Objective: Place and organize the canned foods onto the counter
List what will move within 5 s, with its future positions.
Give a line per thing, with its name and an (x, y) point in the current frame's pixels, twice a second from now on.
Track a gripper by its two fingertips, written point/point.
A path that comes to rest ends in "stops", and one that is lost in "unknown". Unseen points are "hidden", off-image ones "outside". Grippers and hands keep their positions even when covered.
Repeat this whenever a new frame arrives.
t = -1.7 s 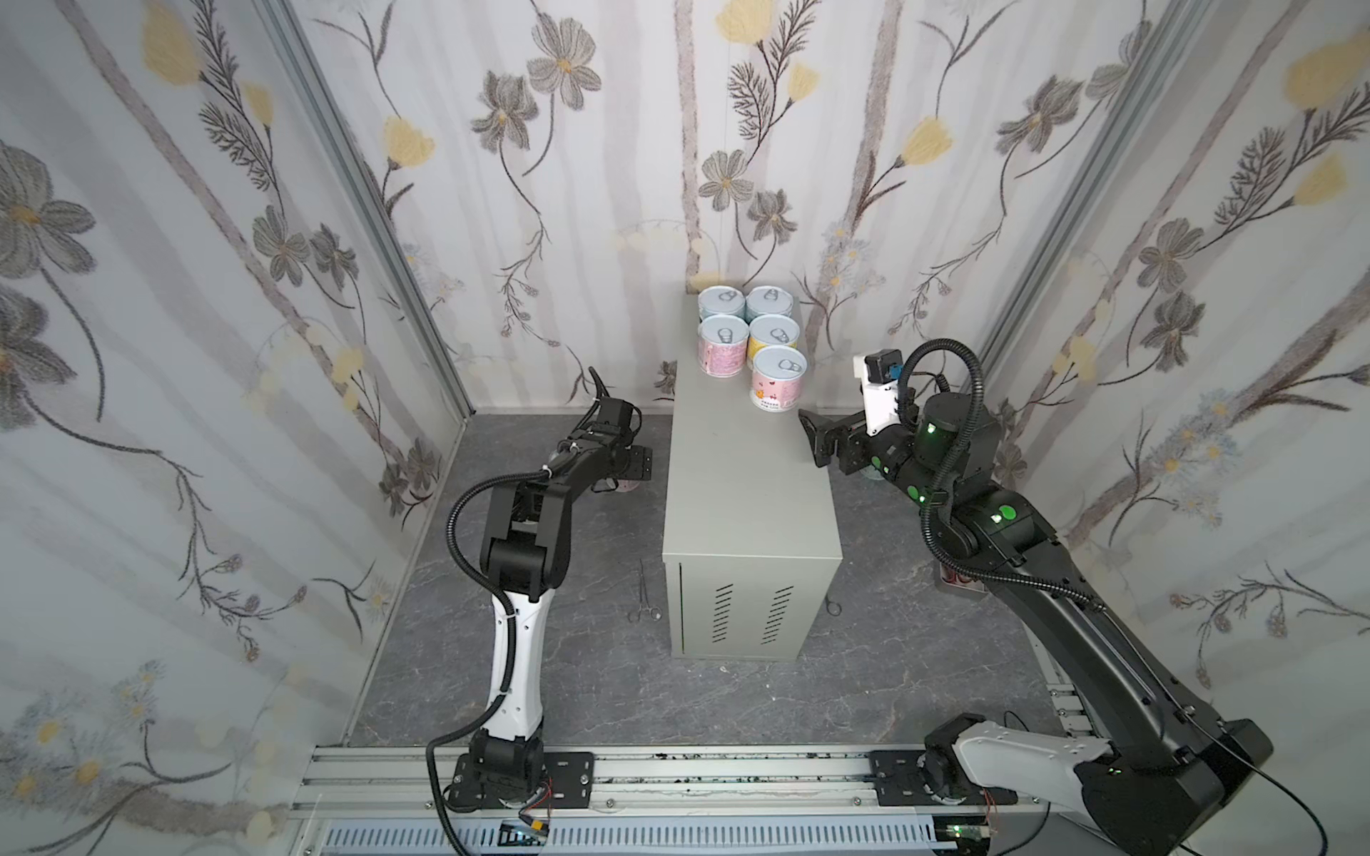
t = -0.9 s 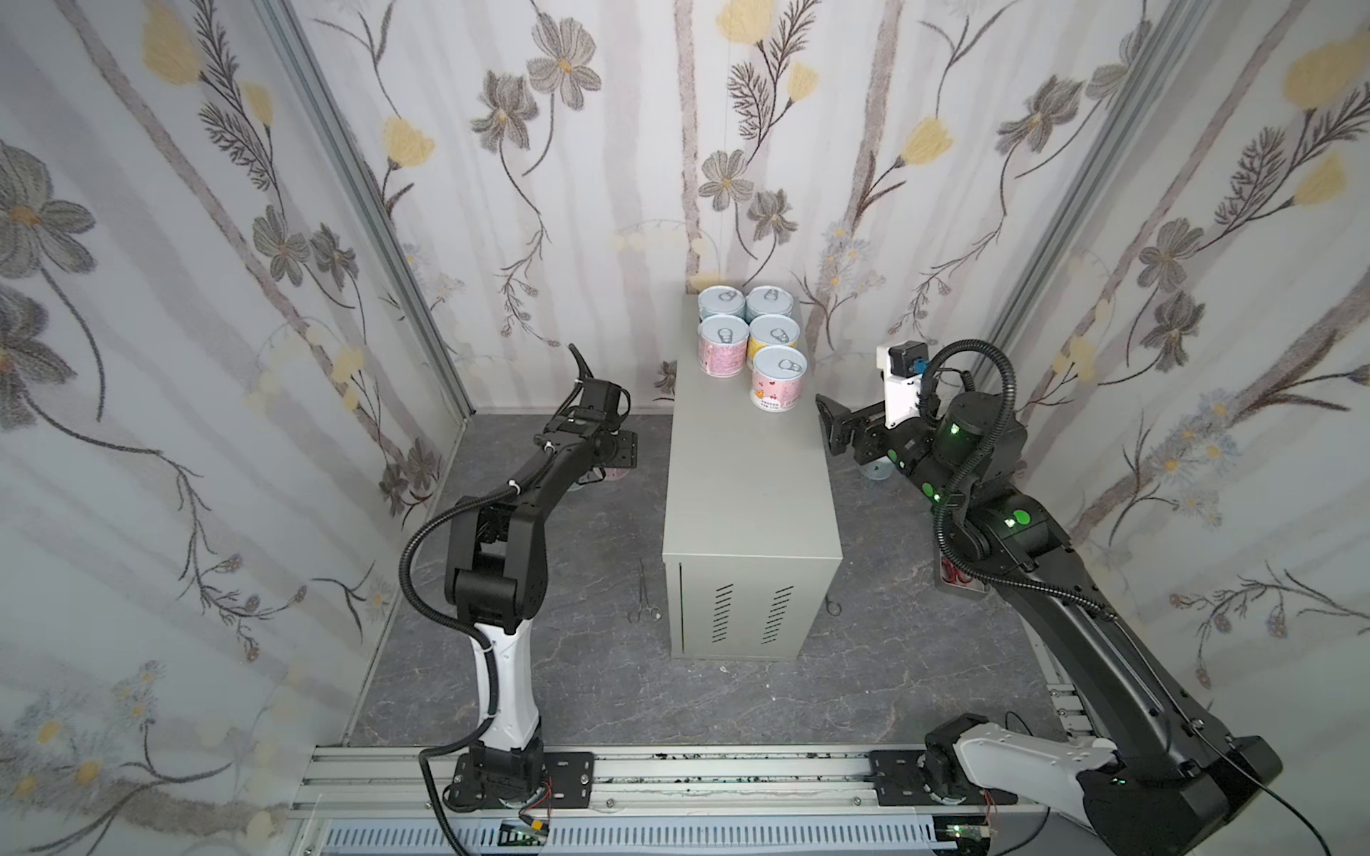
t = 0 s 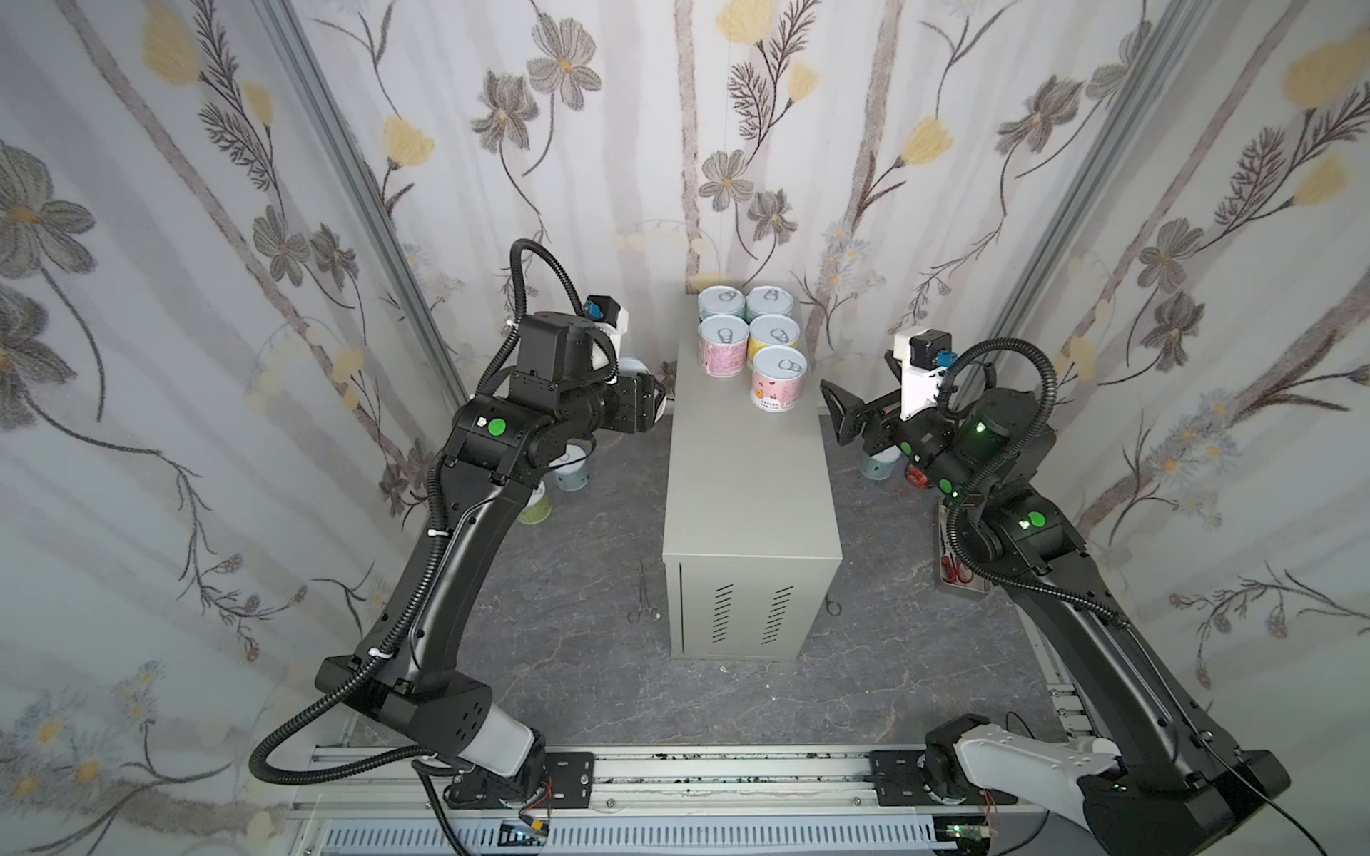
pink can: (634, 392) (673, 402) (689, 402) (700, 398) (711, 394) (713, 392) (713, 392) (715, 391) (719, 389) stops
robot's left gripper: (622, 380)/(663, 389) (665, 393)/(706, 408) (692, 387)/(732, 403) (702, 378)/(740, 395) (703, 370)/(747, 389) (686, 361)/(734, 385) (669, 404)/(702, 429) (688, 395)/(715, 416) (697, 394)/(720, 412) stops
robot's right gripper: (823, 384)/(884, 355) (820, 396)/(880, 367) (818, 400)/(877, 369) (813, 406)/(872, 375) (817, 411)/(875, 381) (804, 419)/(859, 386) (783, 421)/(832, 385) (774, 416)/(823, 383) stops

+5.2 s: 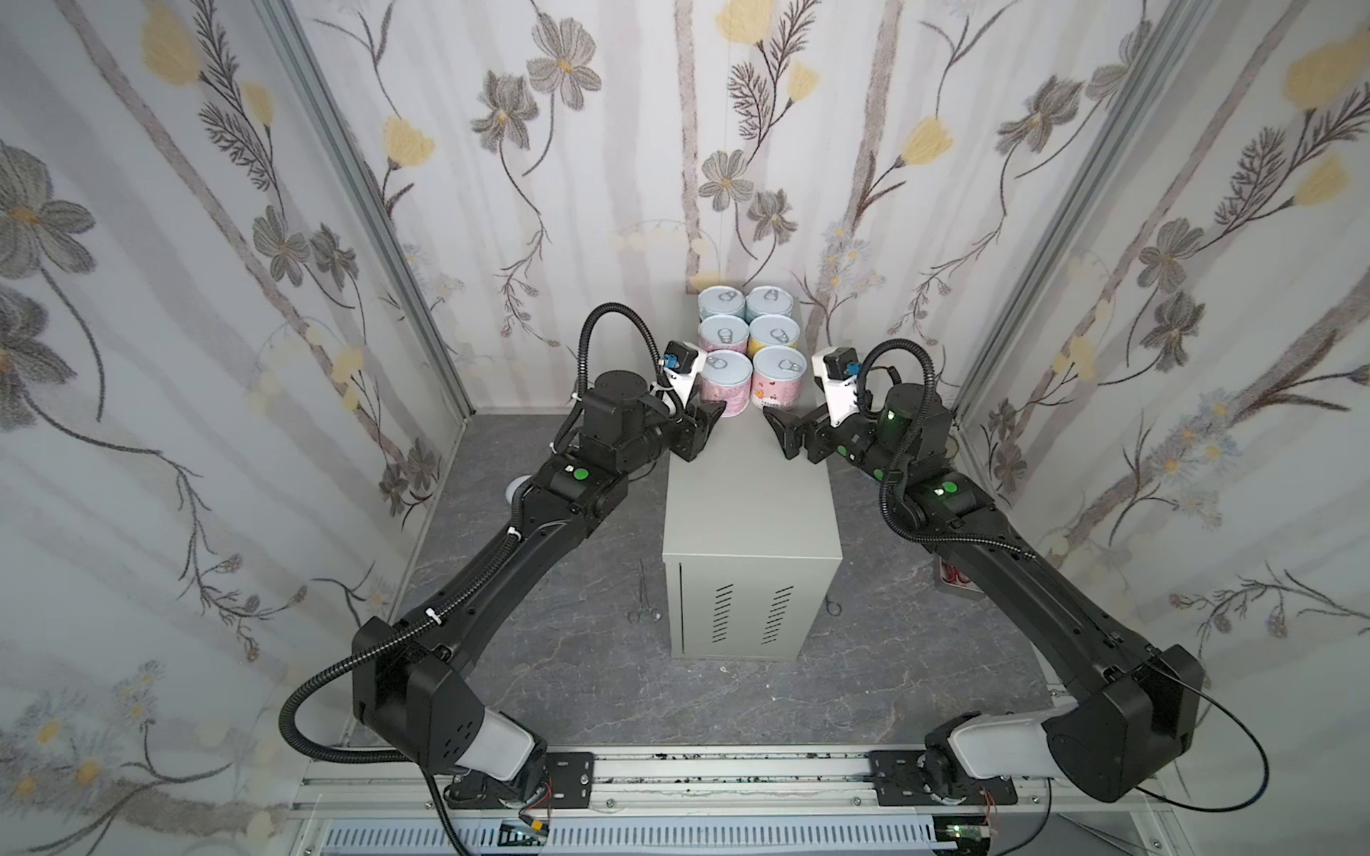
robot's left gripper: (700, 387)/(723, 403) (700, 383)/(723, 399) (700, 384)/(724, 400) (700, 385)/(724, 401) (700, 385)/(725, 401) (699, 382)/(725, 400) (630, 360)/(688, 389) (600, 366)/(660, 389) (589, 370)/(648, 390) (592, 369)/(648, 386) (597, 362)/(652, 380)
robot's right gripper: (765, 409)/(814, 378) (768, 406)/(817, 377) (768, 403)/(813, 376) (768, 400)/(809, 376) (767, 399)/(807, 375) (773, 397)/(824, 364) (860, 406)/(923, 396) (867, 440)/(919, 449) (851, 453)/(897, 464) stops

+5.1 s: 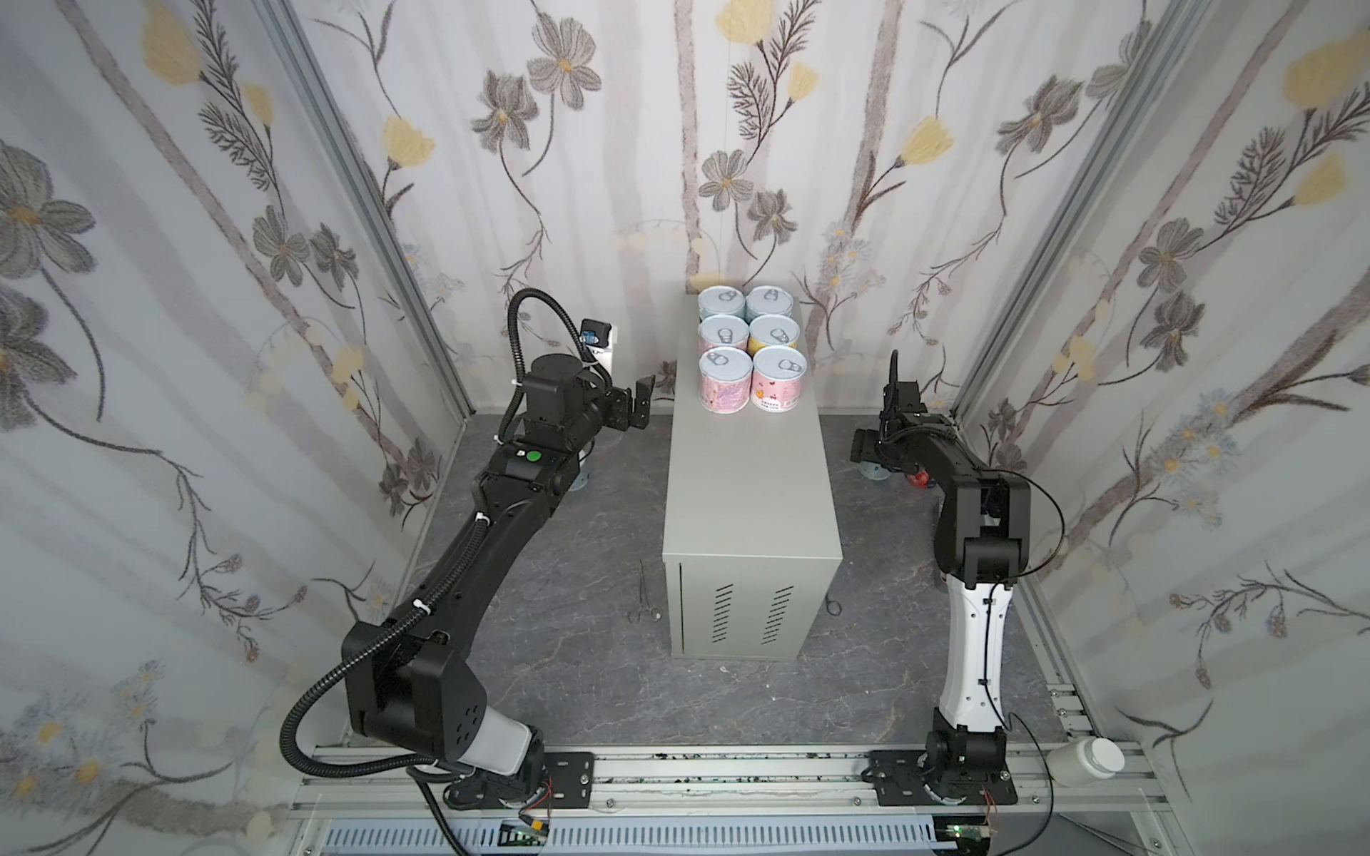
light blue can: (878, 460) (878, 458) (876, 456) (876, 456) (876, 456) (876, 456) (876, 456) (874, 456) (871, 455) (870, 426) (882, 381)
robot's left gripper: (597, 361)/(652, 379) (601, 358)/(655, 376) (603, 357)/(657, 375) (608, 358)/(660, 377) (611, 357)/(662, 374) (613, 359)/(664, 377) (615, 361)/(666, 379) (616, 361)/(667, 379) (601, 371)/(651, 388) (574, 398)/(625, 412) (566, 430)/(615, 441)
robot's right gripper: (859, 452)/(899, 460) (862, 454)/(896, 460) (861, 452)/(894, 457) (856, 456)/(895, 462) (856, 453)/(895, 459) (858, 452)/(895, 458) (860, 449)/(894, 454) (861, 449)/(893, 454) (856, 453)/(888, 457) (850, 430)/(885, 431) (866, 371)/(910, 370)

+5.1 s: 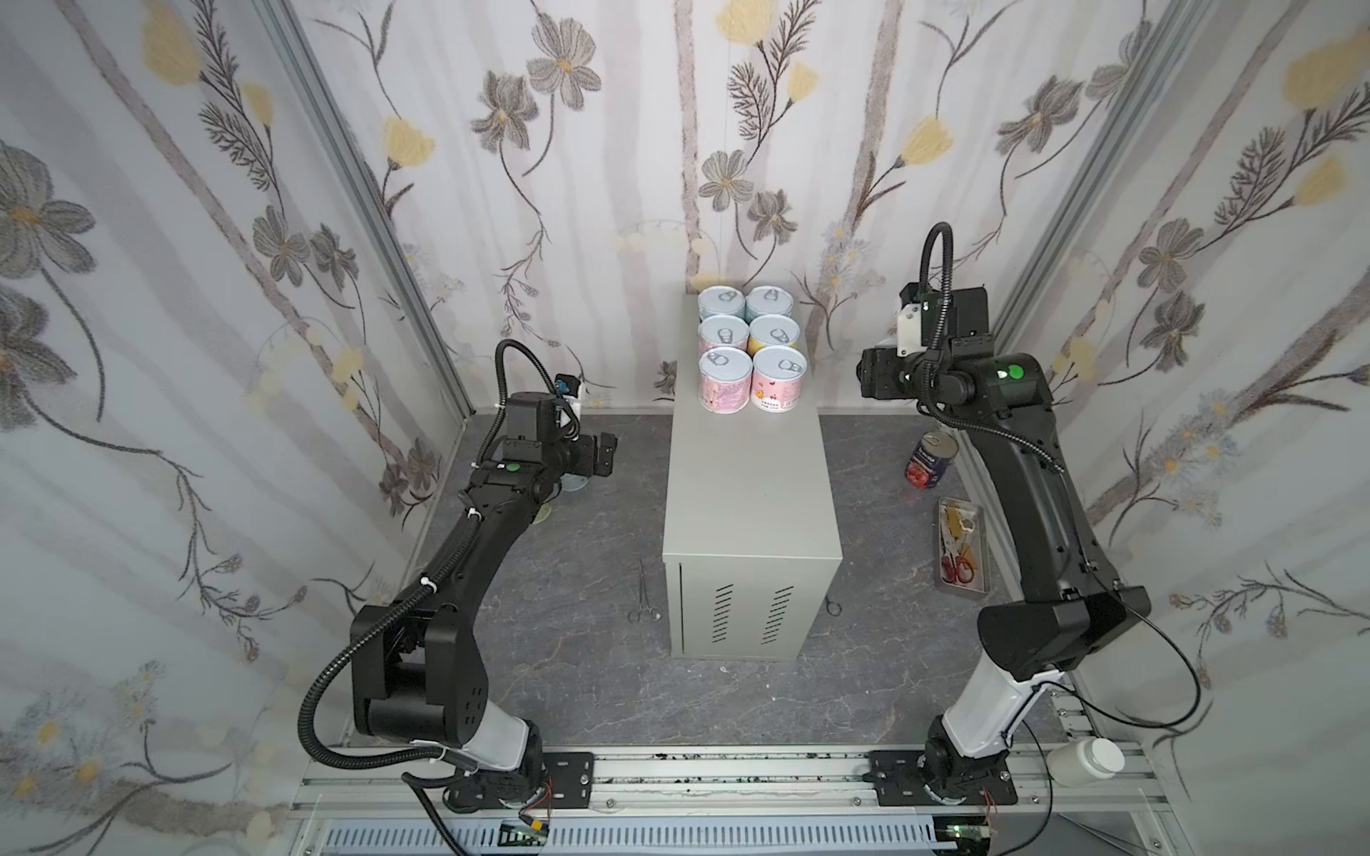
light blue can: (884, 374) (877, 385) (835, 413) (804, 423) (793, 420) stops
robot's right gripper: (863, 368)/(909, 366) (852, 381)/(901, 374) (800, 425)/(845, 410) (777, 436)/(820, 417) (765, 429)/(807, 410) (760, 432)/(809, 409) (784, 461)/(836, 432) (789, 463)/(839, 436) (775, 451)/(818, 429) stops

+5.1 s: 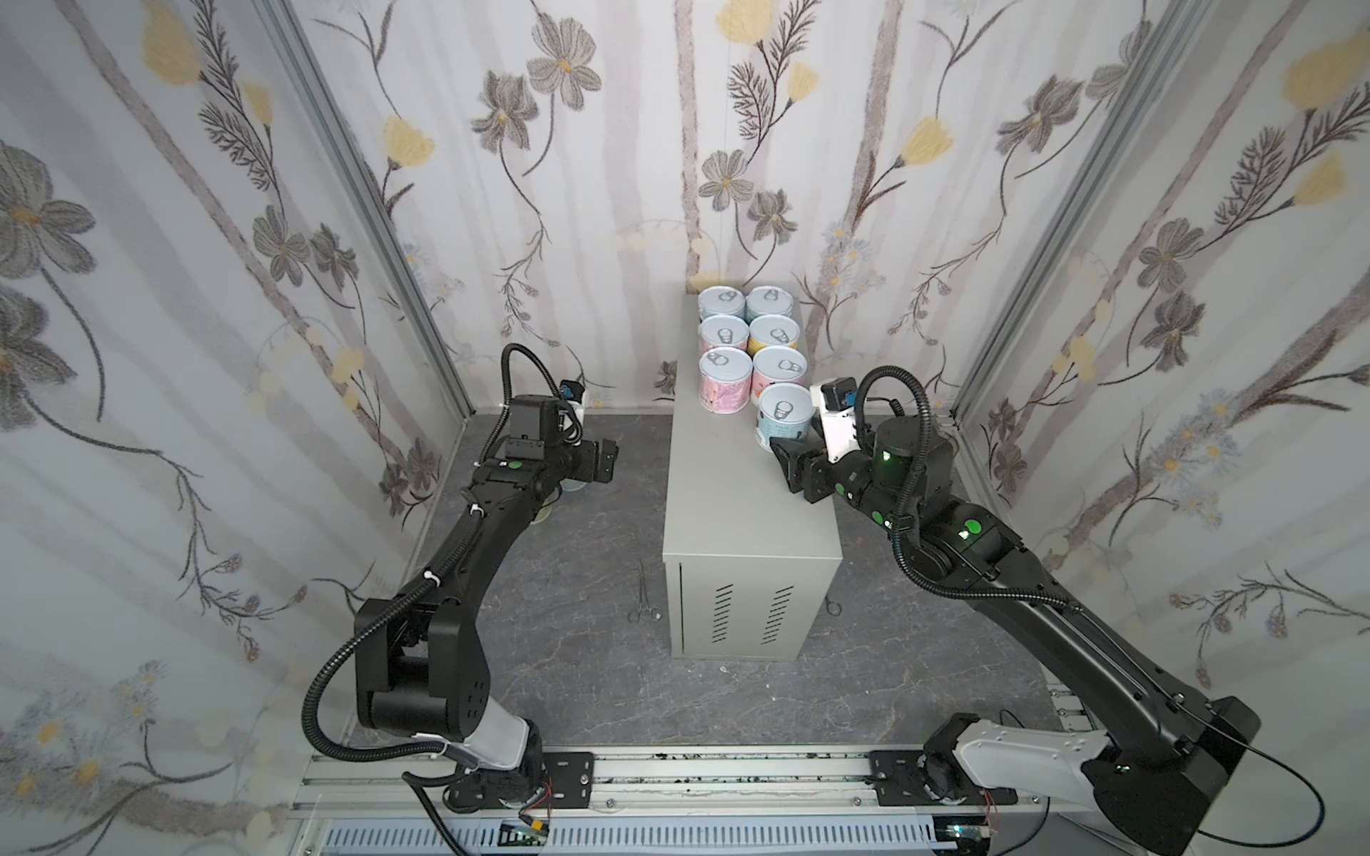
robot's left gripper: (568, 438)/(616, 450) (566, 440)/(615, 452) (564, 444)/(614, 455) (558, 446)/(609, 455) (555, 446)/(605, 452) (558, 454)/(605, 455) (545, 458)/(590, 458) (546, 463)/(590, 463) (555, 462)/(593, 461) (559, 465)/(588, 464) (547, 438)/(579, 437)
robot's right gripper: (772, 440)/(811, 422) (772, 442)/(813, 421) (773, 451)/(814, 428) (772, 455)/(817, 428) (816, 454)/(875, 424) (835, 457)/(893, 433) (823, 449)/(879, 425) (815, 441)/(870, 417) stops

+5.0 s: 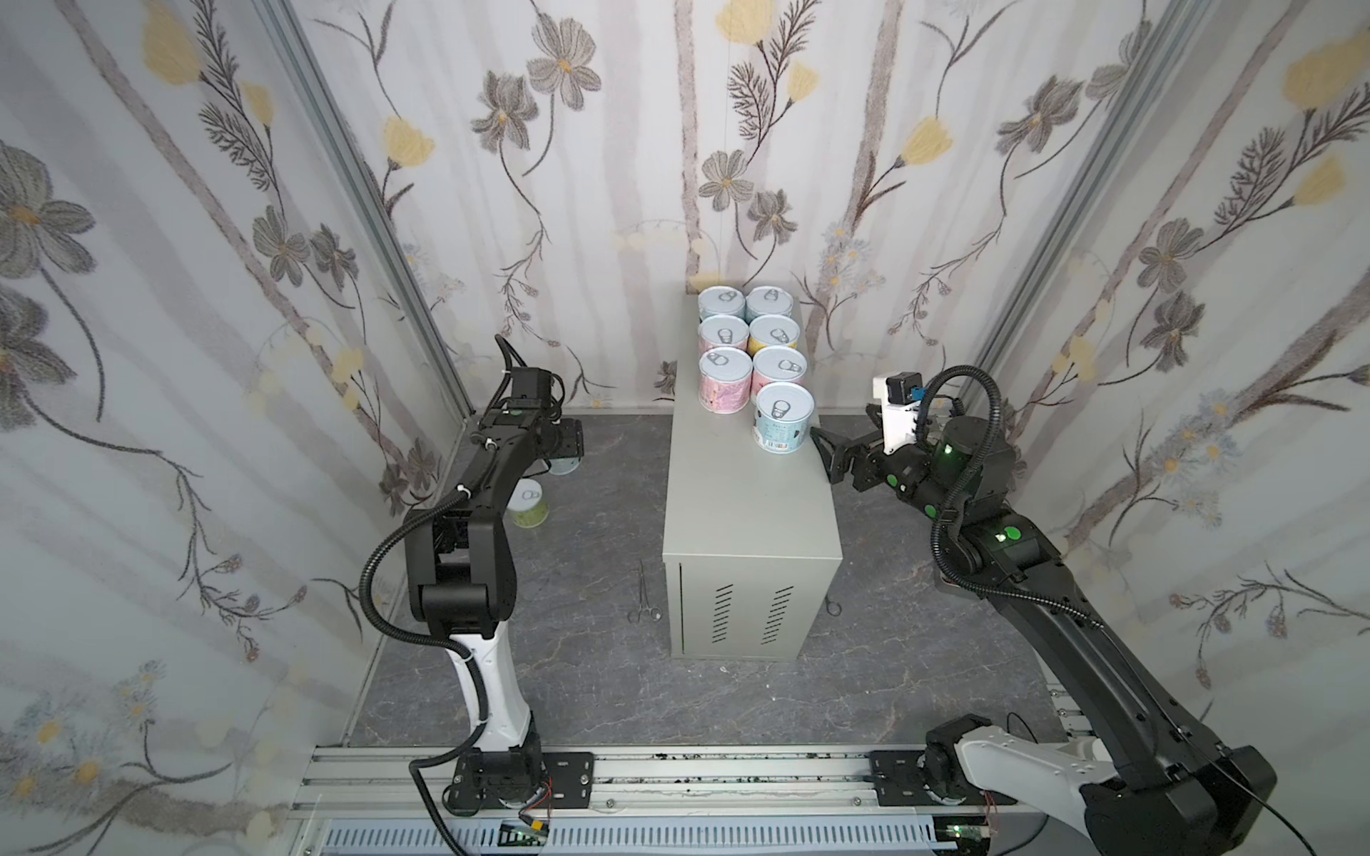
light blue can: (561, 452) (570, 410) (608, 401) (649, 418) (691, 425) (703, 427) stops
robot's left gripper: (548, 441)/(580, 440) (555, 384)/(593, 388) (594, 380)/(636, 392) (641, 402)/(681, 419) (686, 403)/(725, 424) (706, 406)/(745, 430) (707, 401)/(748, 428) (685, 404)/(728, 441) (671, 430)/(709, 466) (672, 421)/(703, 452) (680, 423)/(708, 453)
robot's right gripper: (812, 431)/(865, 409) (833, 417)/(893, 392) (843, 419)/(903, 391) (841, 431)/(897, 401) (838, 438)/(893, 406) (832, 441)/(886, 409) (830, 443)/(883, 411) (811, 452)/(857, 411) (787, 453)/(833, 410) (777, 445)/(822, 404) (773, 446)/(818, 405)

